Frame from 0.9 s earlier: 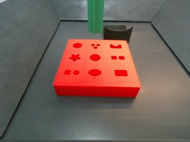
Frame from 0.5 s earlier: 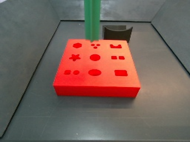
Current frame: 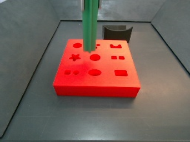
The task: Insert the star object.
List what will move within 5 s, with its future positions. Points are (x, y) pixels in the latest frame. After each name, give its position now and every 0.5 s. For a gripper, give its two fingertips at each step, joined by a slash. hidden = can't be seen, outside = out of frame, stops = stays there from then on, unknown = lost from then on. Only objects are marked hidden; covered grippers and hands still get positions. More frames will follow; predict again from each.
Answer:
green star peg: (90, 21) (85, 22) (80, 22) (76, 23) (75, 27) (74, 29) (73, 31) (73, 33) stops
gripper: (96, 7)/(82, 9) (90, 11)/(77, 13) (82, 8)/(69, 10) (80, 11)/(66, 14) (78, 17)/(65, 19) (78, 17)/(65, 20) (78, 19)/(64, 21) (77, 23)/(64, 24) stops

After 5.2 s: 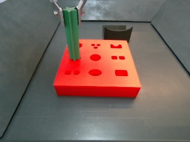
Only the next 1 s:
green star peg: (72, 34) (73, 35) (72, 43)
gripper: (78, 24)/(64, 25) (78, 25)/(64, 27) (77, 32)/(64, 34)

